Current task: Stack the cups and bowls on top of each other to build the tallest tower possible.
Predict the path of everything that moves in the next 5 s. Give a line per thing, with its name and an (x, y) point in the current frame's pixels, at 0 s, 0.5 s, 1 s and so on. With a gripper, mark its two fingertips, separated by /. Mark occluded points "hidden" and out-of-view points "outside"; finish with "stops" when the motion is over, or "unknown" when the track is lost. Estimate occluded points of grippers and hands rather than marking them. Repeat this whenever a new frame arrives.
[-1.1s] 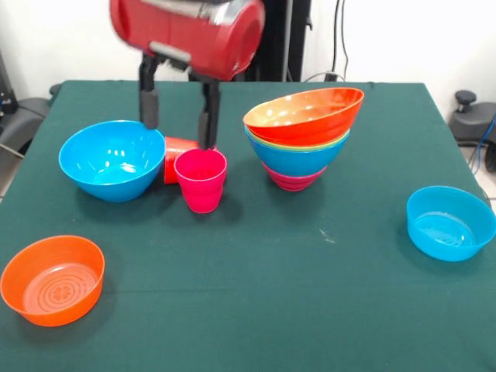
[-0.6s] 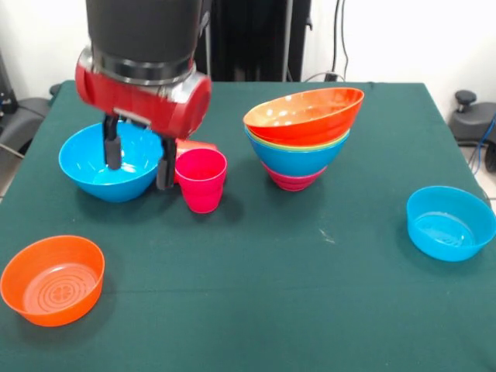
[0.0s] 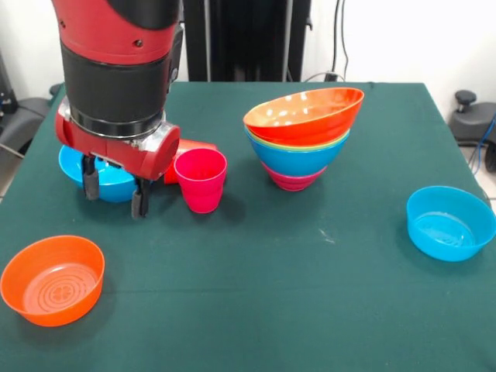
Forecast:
gripper: (133, 215)/(99, 201) (131, 215)/(97, 200) (132, 202)/(99, 188) (129, 170)/(95, 155) (139, 139)/(107, 125) (168, 135)/(138, 123) (179, 145)/(150, 135) (174, 154)/(145, 144) (162, 149)/(134, 137) (151, 146)/(124, 133) (154, 162)/(128, 151)

